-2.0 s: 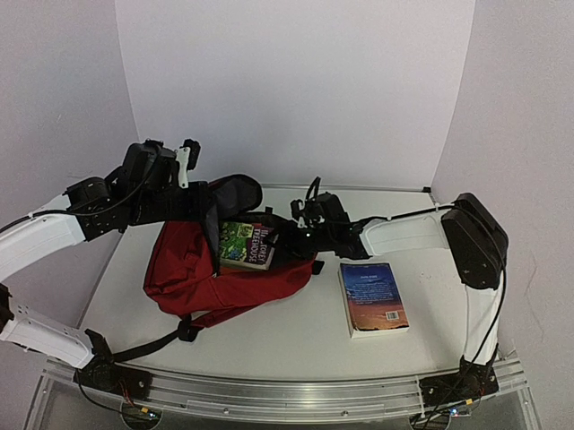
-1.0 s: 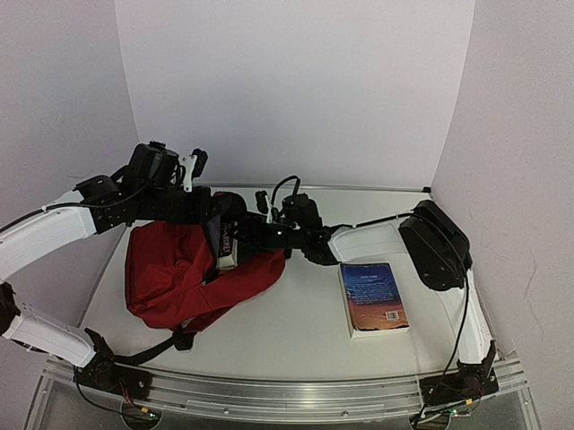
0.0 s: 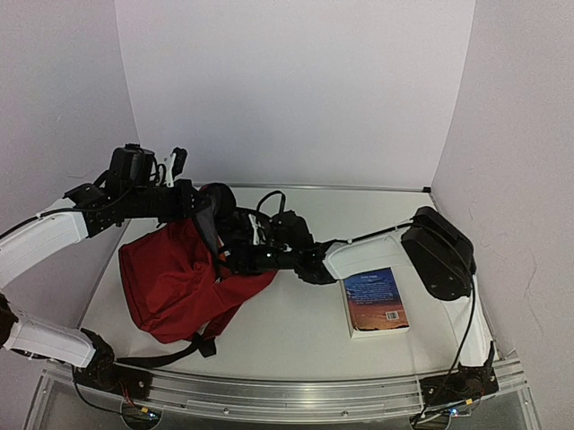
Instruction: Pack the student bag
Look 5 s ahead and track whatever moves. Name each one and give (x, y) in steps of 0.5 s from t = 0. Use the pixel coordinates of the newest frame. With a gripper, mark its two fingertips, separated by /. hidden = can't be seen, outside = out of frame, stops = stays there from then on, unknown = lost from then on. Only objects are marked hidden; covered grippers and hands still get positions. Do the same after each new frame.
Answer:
blue and orange Jane Eyre book: (373, 299) (373, 299) (373, 299) (373, 298) (371, 296) (355, 297) (340, 298) (328, 298) (325, 299) (324, 297) (313, 284)
robot's left gripper: (209, 202)/(209, 202) (181, 212)/(181, 212) (171, 203)/(171, 203) (161, 201)/(170, 192) (186, 214)/(198, 204) (236, 234)/(251, 226) (282, 277)/(299, 270) (308, 283)/(325, 274) (312, 290)/(328, 280) (315, 290)/(321, 286) (310, 283)/(312, 282)
robot's right gripper: (213, 257)/(227, 260) (278, 224)/(312, 225) (331, 275)/(366, 272) (342, 280)/(363, 277) (348, 273)/(352, 273) (340, 272)/(342, 272) (324, 261)/(326, 263) (315, 258)/(316, 259) (306, 255)/(310, 259) (305, 246)/(314, 256) (330, 206)/(352, 226)

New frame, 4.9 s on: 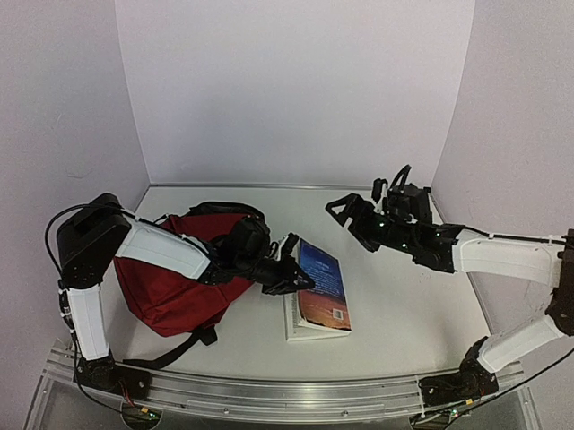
blue and orange Jane Eyre book: (317, 291) (300, 262) (285, 253) (283, 237) (286, 239) (290, 228) (291, 226) (282, 241) (265, 280) (271, 294) (282, 296)
robot's left gripper: (311, 285)/(313, 284) (287, 255)/(288, 255) (275, 248)/(276, 248) (274, 233)/(274, 233) (250, 218)/(260, 218) (258, 223)/(270, 221) (274, 219)/(274, 217) (265, 230)/(266, 230) (253, 280)/(255, 279) (261, 284)/(261, 283) (262, 288)/(263, 286)
robot's right gripper: (328, 208)/(349, 228) (340, 213)/(354, 224) (313, 247)/(322, 256) (304, 229)/(305, 235) (310, 223)/(310, 227) (319, 210)/(316, 214) (324, 210)/(320, 214) (319, 221)/(317, 226) (313, 229)/(327, 224) (305, 267)/(309, 261) (296, 269)/(296, 268)

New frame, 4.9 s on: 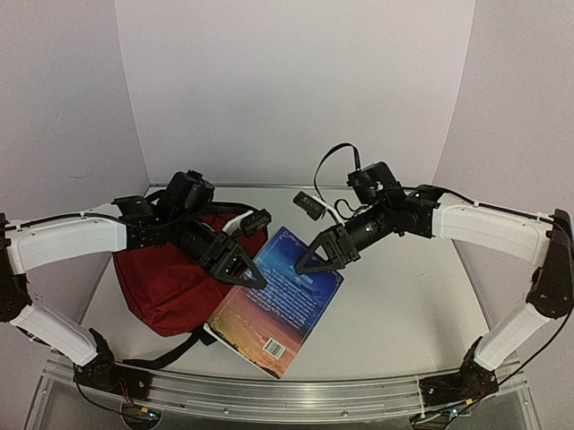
red backpack: (187, 266) (187, 266) (187, 266) (187, 266) (194, 264) (221, 269) (242, 275) stops
blue and orange Jane Eyre book: (274, 303) (304, 278) (334, 254) (347, 254) (352, 253) (365, 247) (379, 242) (387, 242) (387, 242) (385, 242) (378, 239)
robot's left gripper: (264, 287)/(265, 285) (233, 245)/(245, 237) (162, 235)/(194, 221) (165, 231)/(181, 227) (182, 236)/(182, 236) (223, 234)/(223, 234) (243, 230)/(260, 238) (286, 255)/(312, 276) (291, 275)/(314, 299) (290, 261)/(303, 273) (281, 246)/(281, 246)
robot's right gripper: (297, 271)/(297, 268) (306, 251)/(309, 251) (357, 232)/(363, 233) (362, 243)/(368, 244) (368, 240)/(374, 242) (377, 237)/(383, 240) (400, 231)/(406, 234) (404, 233)/(411, 236) (404, 233)/(411, 236) (403, 234)/(410, 237) (399, 229)/(405, 232)

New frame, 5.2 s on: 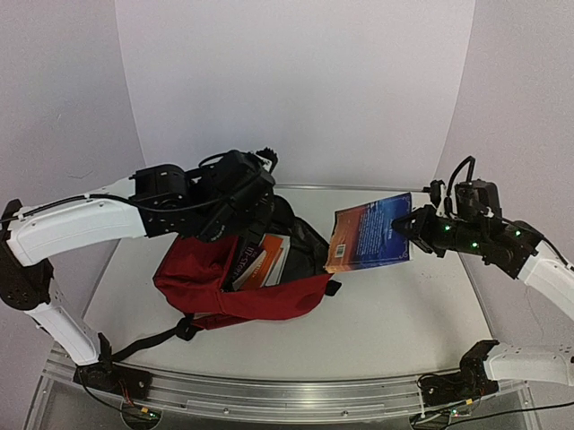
red backpack: (240, 267) (239, 264) (239, 264) (239, 264) (239, 263) (231, 265) (224, 266) (217, 267) (213, 270) stops
blue and orange Jane Eyre book: (370, 234) (324, 251) (295, 242) (278, 242) (251, 242) (244, 243) (236, 244) (229, 245) (227, 251) (226, 255) hidden
robot's left gripper: (258, 209)/(258, 210) (245, 200)/(245, 201) (246, 201)/(246, 201) (249, 201)/(249, 201) (256, 203)/(256, 203) (249, 203)/(249, 204) (248, 203)/(248, 203) (262, 212)/(262, 213) (262, 216)/(263, 216) (265, 213)/(281, 212) (205, 215)/(236, 206)
robot's right gripper: (394, 224)/(400, 229) (351, 238)/(354, 244) (326, 231)/(328, 238) (307, 237)/(310, 244) (270, 237)/(273, 243) (258, 239)/(268, 252) (267, 243)/(275, 249) (252, 240)/(257, 244) (241, 241)/(251, 247) (277, 218)/(301, 229) (303, 220)/(330, 232)

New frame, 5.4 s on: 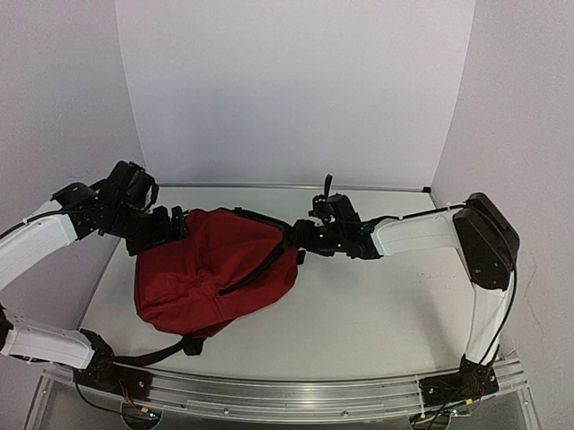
red backpack: (212, 270) (217, 270) (230, 263) (244, 256) (244, 256) (244, 256) (244, 256) (244, 256) (244, 256) (244, 256) (241, 252)
robot's left gripper: (155, 244)/(190, 232) (163, 257)/(195, 244) (195, 224)/(223, 212) (169, 242)/(194, 222) (165, 285)/(181, 266) (170, 289)/(182, 273) (176, 293)/(185, 280) (186, 283)/(186, 283) (185, 283)/(185, 283) (184, 284)/(184, 284) (176, 259)/(176, 259)
robot's right gripper: (288, 236)/(306, 241) (305, 253)/(305, 253) (332, 258)/(338, 262) (290, 238)/(306, 237) (216, 302)/(230, 295) (226, 279)/(239, 275) (227, 279)/(241, 274) (229, 298)/(245, 292) (232, 302)/(250, 296) (225, 267)/(239, 264) (258, 266)/(289, 261)

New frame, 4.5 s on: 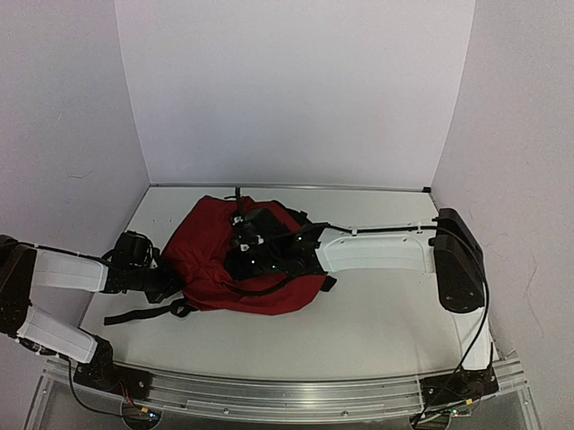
robot's left gripper: (184, 284)/(184, 284) (176, 259)/(176, 259) (160, 249)/(175, 237) (168, 261)/(183, 250) (184, 267)/(199, 259) (201, 274)/(216, 264) (208, 277)/(213, 272) (209, 277)/(209, 277) (202, 270)/(202, 270) stops
robot's right gripper: (225, 267)/(239, 264) (259, 266)/(289, 261) (276, 257)/(304, 257) (270, 239)/(270, 240) (268, 198)/(268, 198) (274, 201)/(279, 204) (287, 212)/(304, 216) (233, 240)/(252, 237) (203, 294)/(215, 289) (207, 271)/(221, 268) (209, 268)/(222, 266)

